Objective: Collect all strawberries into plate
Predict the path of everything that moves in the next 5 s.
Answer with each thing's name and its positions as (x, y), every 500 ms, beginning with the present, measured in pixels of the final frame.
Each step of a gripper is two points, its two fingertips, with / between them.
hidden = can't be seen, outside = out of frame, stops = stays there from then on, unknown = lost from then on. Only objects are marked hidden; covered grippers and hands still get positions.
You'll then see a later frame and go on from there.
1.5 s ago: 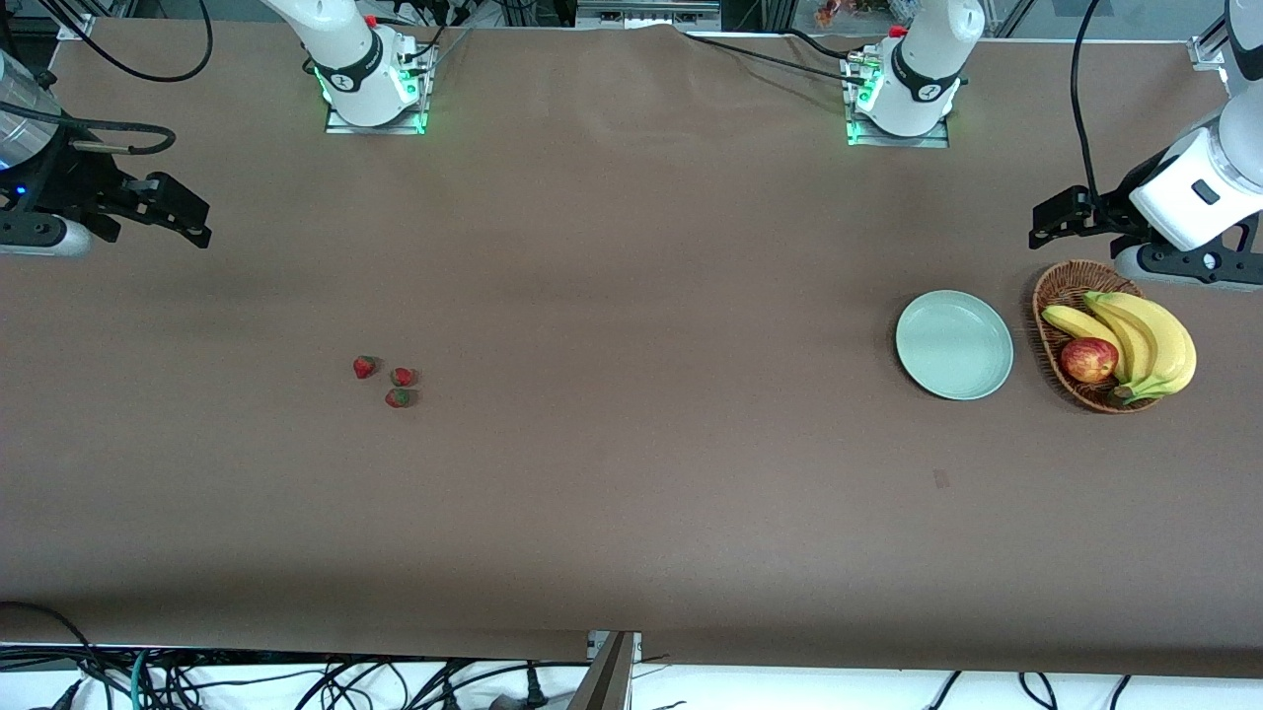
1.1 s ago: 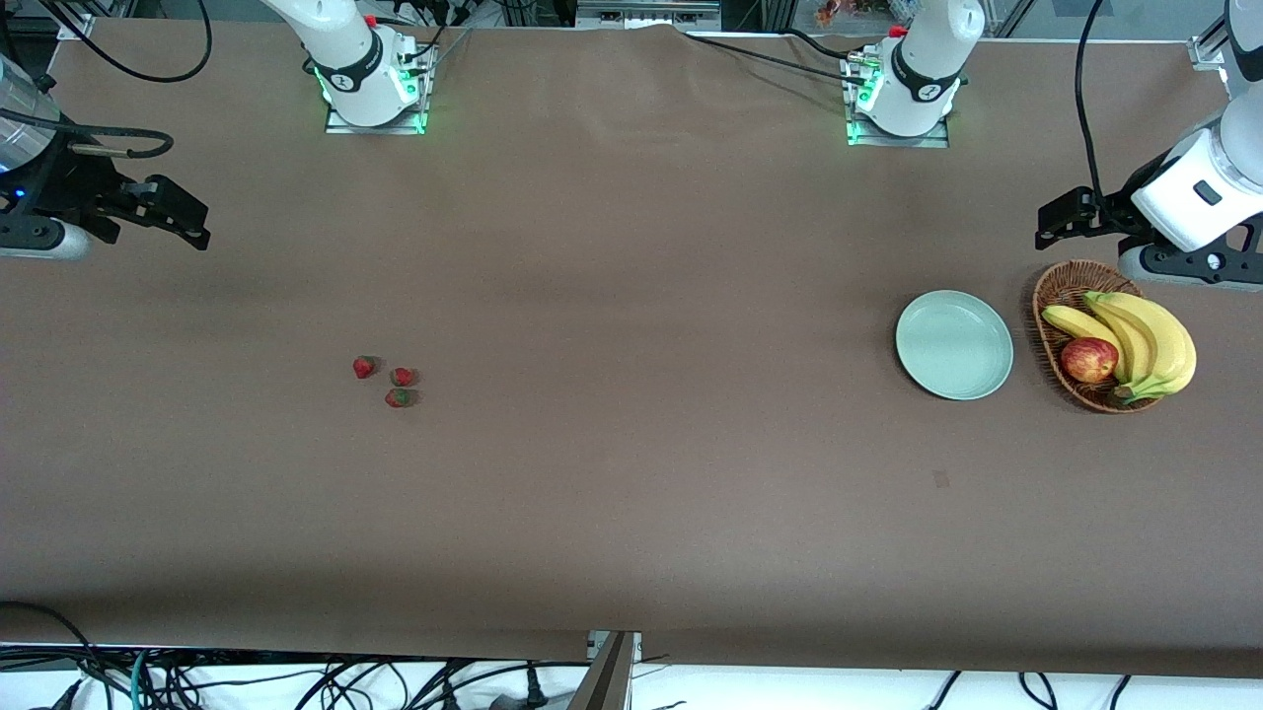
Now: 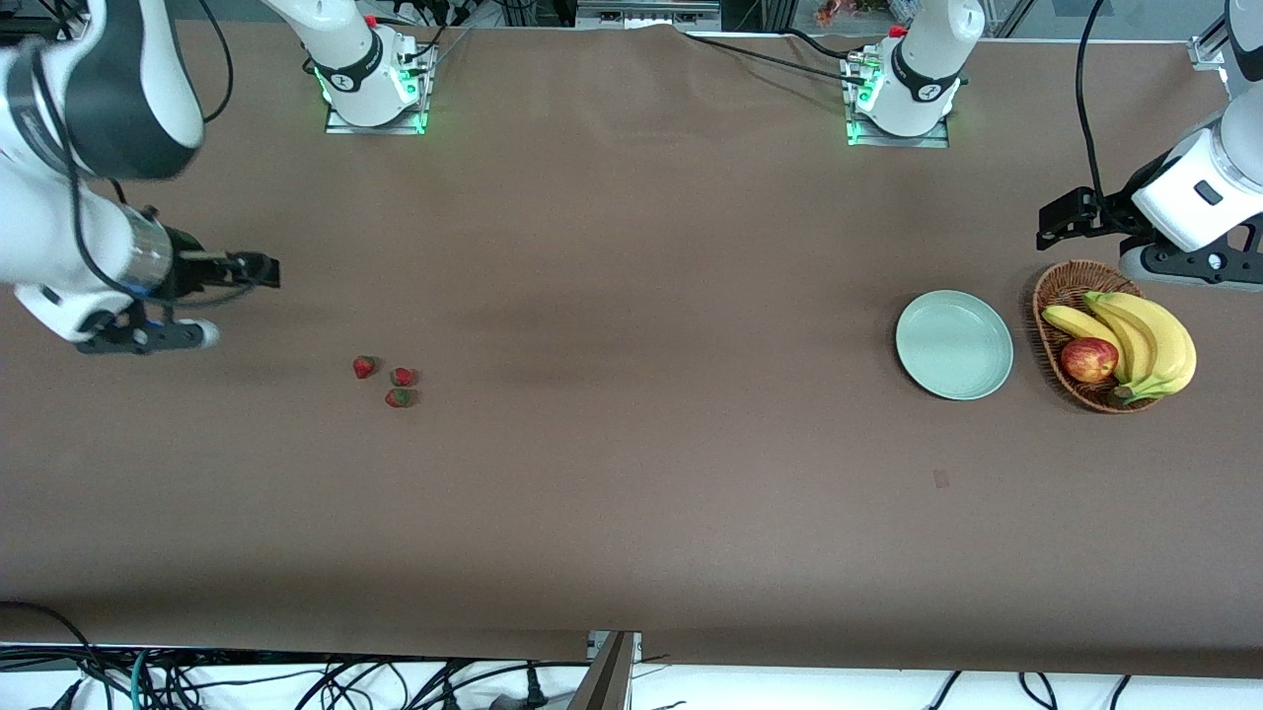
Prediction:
red strawberry: (365, 367) (365, 367) (365, 367) (365, 367) (361, 371) (366, 374) (488, 357) (660, 338) (737, 324) (742, 345) (742, 345)
robot's left gripper: (1041, 242)/(1117, 250) (1041, 242)/(1117, 250) (1040, 242)/(1117, 250) (1040, 242)/(1116, 250) (1040, 242)/(1116, 250) (1039, 242)/(1116, 251) (1039, 243)/(1115, 251) (1035, 249)/(1110, 256) (1029, 263)/(1103, 270) (1014, 279)/(1085, 286) (952, 297)/(1017, 303)
robot's right gripper: (202, 283)/(272, 280) (290, 341)/(346, 336) (325, 355)/(372, 351) (340, 366)/(379, 362) (352, 368)/(371, 366) (355, 370)/(374, 367) (481, 348)/(502, 349) (663, 336)/(681, 342) (736, 317)/(754, 324) (718, 323)/(751, 337) (594, 337)/(642, 348)

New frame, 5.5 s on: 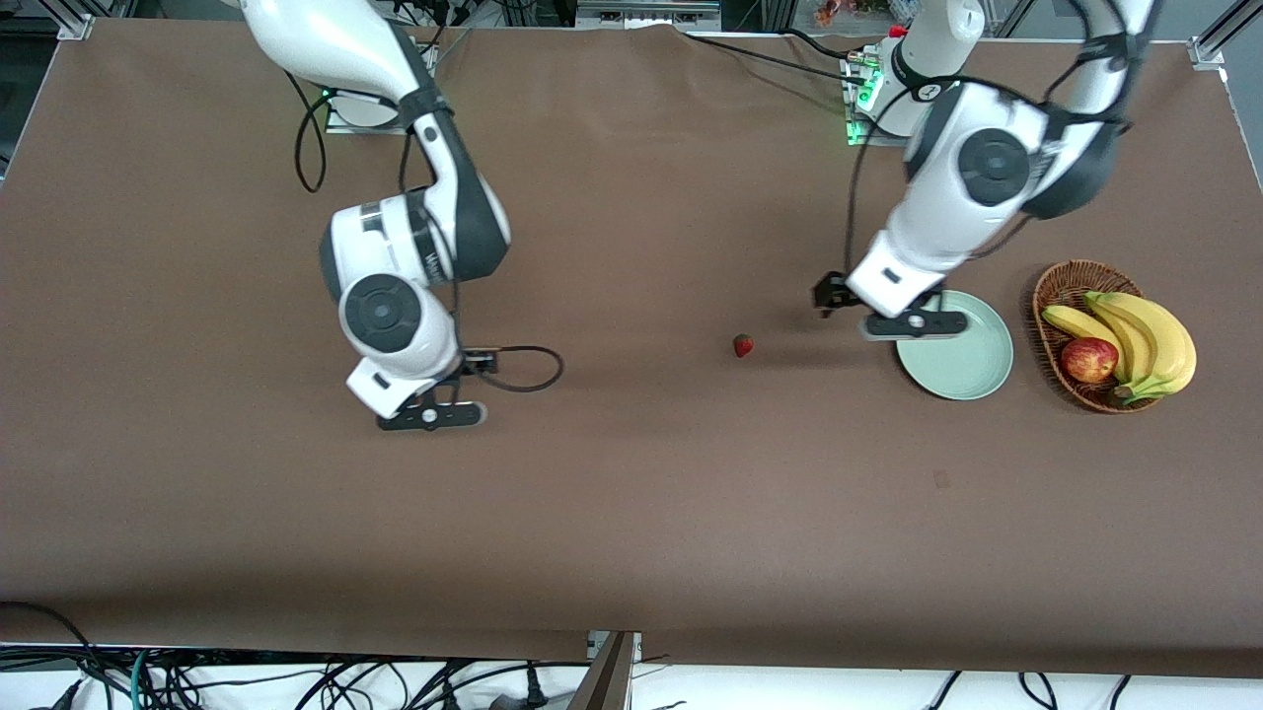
red strawberry: hidden (399, 396) (399, 396) (399, 396) (399, 396) hidden hidden hidden hidden (734, 325) (734, 326)
robot's left gripper: (823, 312)/(883, 311) (733, 319)/(786, 316) (720, 332)/(770, 331) (727, 354)/(775, 350) (718, 347)/(751, 344) (727, 348)/(743, 346) (781, 346)/(800, 342) (930, 345)/(950, 345) (1000, 336)/(1019, 338) (971, 330)/(989, 332) (964, 337)/(1014, 342)
robot's right gripper: (424, 374)/(476, 371) (364, 394)/(412, 387) (375, 393)/(418, 388) (373, 400)/(411, 394) (382, 398)/(408, 394) (393, 395)/(414, 391) (415, 392)/(438, 388) (518, 368)/(540, 369) (663, 345)/(683, 350) (728, 320)/(745, 328) (707, 323)/(740, 339)

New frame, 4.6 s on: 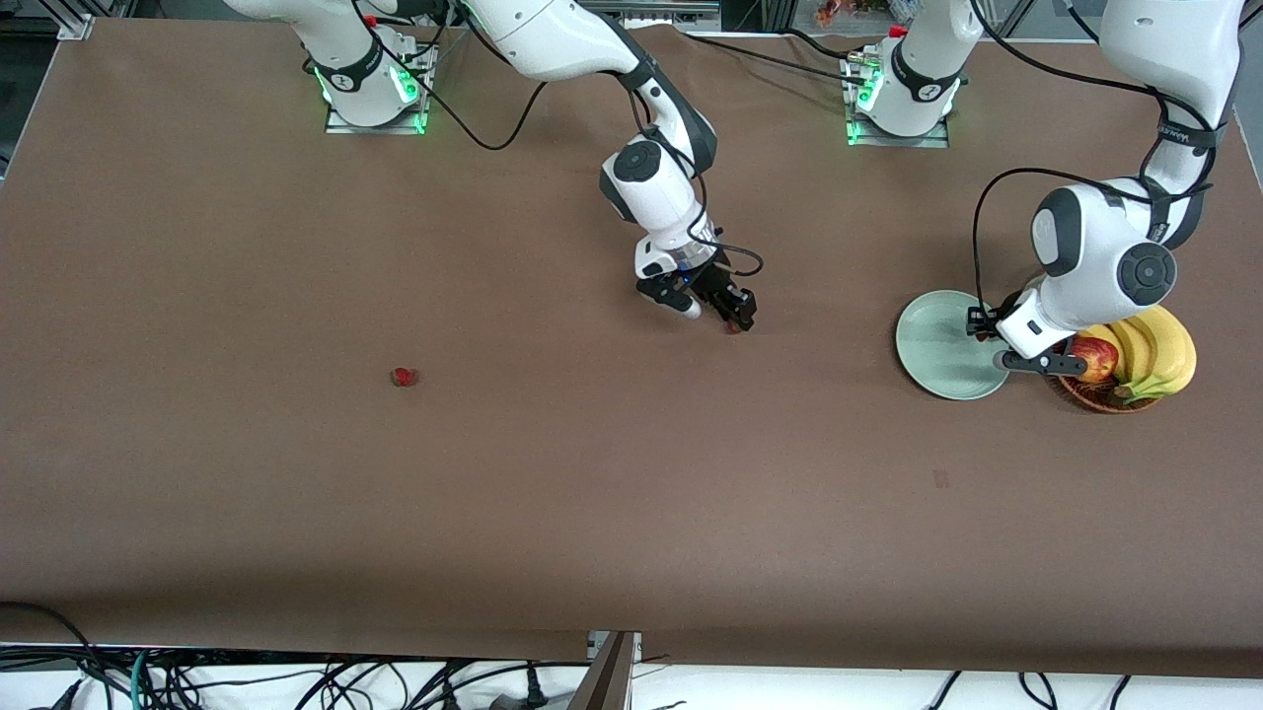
robot's left gripper: (970, 330)/(989, 331) (966, 338)/(1018, 344) (897, 329)/(953, 332) (761, 291)/(815, 290) (718, 324)/(766, 315) (710, 339)/(757, 328) (710, 338)/(755, 328) (728, 337)/(744, 332) (759, 331)/(777, 327) (900, 339)/(920, 338) (970, 341)/(988, 343)
robot's right gripper: (730, 319)/(749, 327) (700, 323)/(733, 340) (578, 333)/(621, 342) (433, 362)/(469, 359) (391, 372)/(422, 366) (374, 378)/(403, 371) (383, 383)/(411, 376) (396, 381)/(418, 376) (413, 377)/(432, 373) (470, 370)/(490, 369) (589, 353)/(609, 358)

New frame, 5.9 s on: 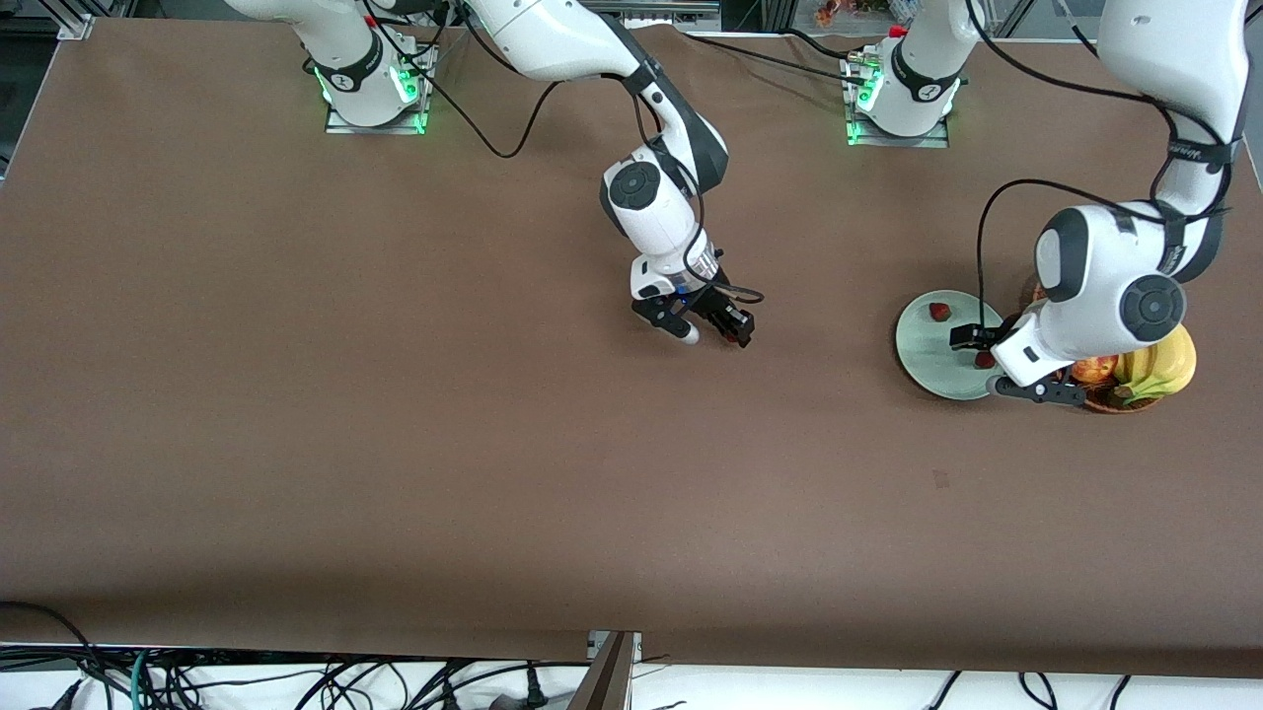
red strawberry: (983, 359) (982, 344) (981, 330) (981, 327) (981, 327) (981, 327) (981, 327) (981, 327) (981, 327) hidden hidden
red strawberry: (738, 337) (740, 344) (742, 350) hidden hidden hidden hidden hidden hidden hidden (945, 331)
robot's left gripper: (956, 344)/(1007, 351) (954, 332)/(1010, 339) (824, 326)/(879, 325) (729, 336)/(780, 328) (718, 357)/(767, 345) (722, 358)/(756, 348) (730, 359)/(753, 352) (731, 358)/(746, 354) (753, 348)/(769, 344) (904, 333)/(922, 333) (941, 333)/(957, 335)
robot's right gripper: (729, 334)/(746, 344) (715, 335)/(746, 353) (633, 330)/(683, 350) (499, 310)/(558, 331) (377, 285)/(442, 295) (277, 293)/(342, 300) (219, 288)/(287, 288) (189, 212)/(262, 208) (193, 225)/(266, 221) (195, 234)/(268, 230) (186, 234)/(261, 232)

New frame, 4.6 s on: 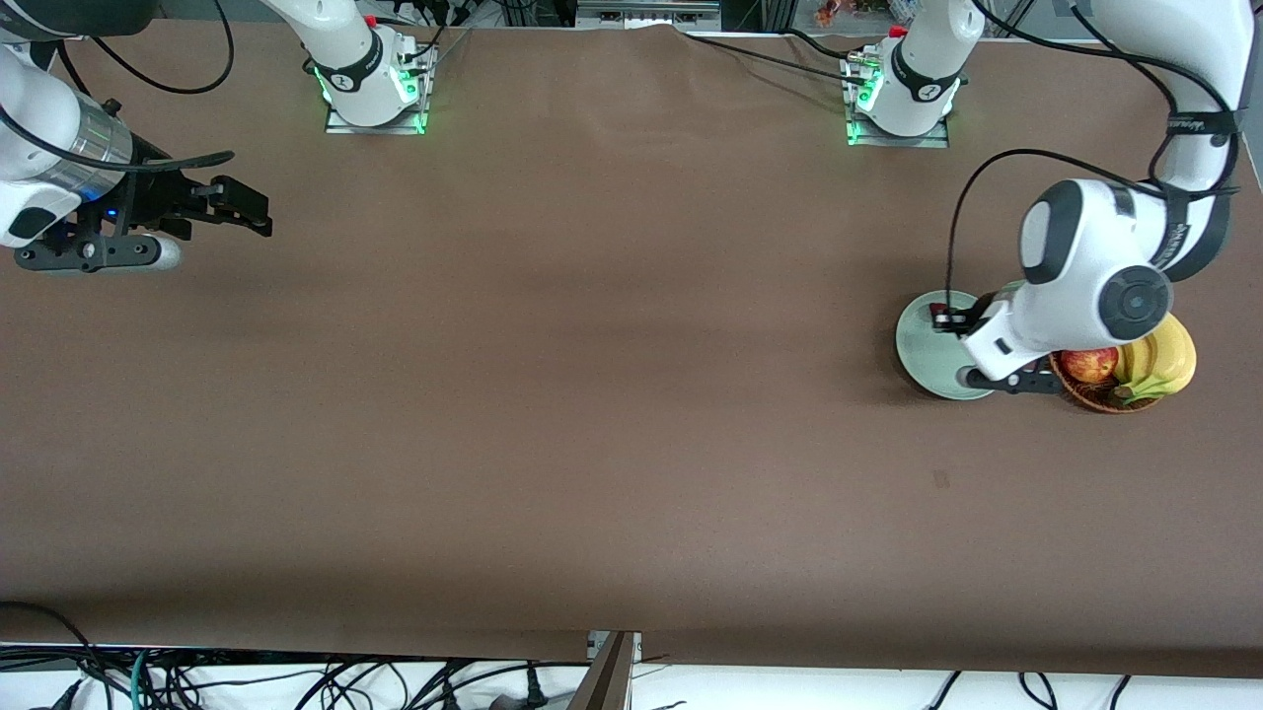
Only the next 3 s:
robot's left gripper: (938, 326)/(956, 327) (934, 335)/(950, 337) (921, 343)/(956, 348) (969, 305)/(1030, 314) (1015, 267)/(1087, 279) (1031, 240)/(1105, 250) (1029, 238)/(1103, 244)
robot's right gripper: (193, 234)/(266, 231) (184, 234)/(260, 231) (178, 240)/(255, 237) (179, 257)/(256, 254) stops

